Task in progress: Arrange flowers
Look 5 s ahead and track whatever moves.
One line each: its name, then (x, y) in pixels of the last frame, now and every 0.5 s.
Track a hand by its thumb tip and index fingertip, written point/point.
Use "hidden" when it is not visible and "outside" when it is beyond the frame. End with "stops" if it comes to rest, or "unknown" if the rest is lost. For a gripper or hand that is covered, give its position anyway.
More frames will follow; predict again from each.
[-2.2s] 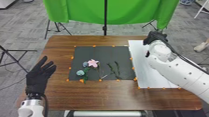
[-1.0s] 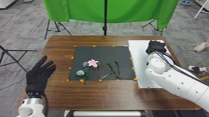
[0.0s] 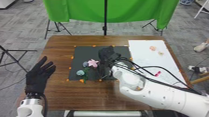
right robot hand: (104, 66)/(101, 64) (105, 66)/(103, 61) (106, 66)/(104, 59) (114, 61)/(112, 54) (147, 45)/(141, 43) (159, 54)/(155, 52) (160, 54)/(157, 53) (159, 48)/(156, 46) (157, 43)/(154, 41) (158, 51)/(154, 50) (157, 56)/(154, 56)

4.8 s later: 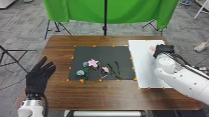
right robot hand: (158, 56)/(154, 56) (155, 56)/(152, 55) (121, 55)/(117, 53) (115, 62)/(112, 59) (113, 64)/(111, 57) (120, 54)/(122, 46) (154, 45)/(149, 42) (153, 53)/(148, 53) (151, 53)/(147, 52) (149, 53)/(145, 51) (148, 54)/(144, 52)

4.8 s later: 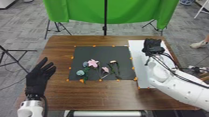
round peach flower: hidden hidden (145, 53) (145, 53) hidden hidden hidden hidden (122, 71) stops
left robot hand: (55, 68)/(46, 58) (56, 68)/(46, 59) (56, 68)/(47, 59) (56, 68)/(47, 58) (56, 68)/(46, 58) (55, 68)/(46, 58) (55, 68)/(46, 58) (56, 68)/(47, 59) (56, 68)/(47, 59) (56, 69)/(47, 60) (58, 71)/(48, 61)
right robot hand: (148, 53)/(144, 51) (149, 55)/(145, 53) (150, 56)/(147, 55) (148, 55)/(145, 53) (146, 55)/(143, 54) (143, 57)/(140, 54) (133, 64)/(130, 60) (122, 73)/(122, 67) (121, 71)/(122, 61) (127, 54)/(126, 46) (130, 54)/(132, 42)

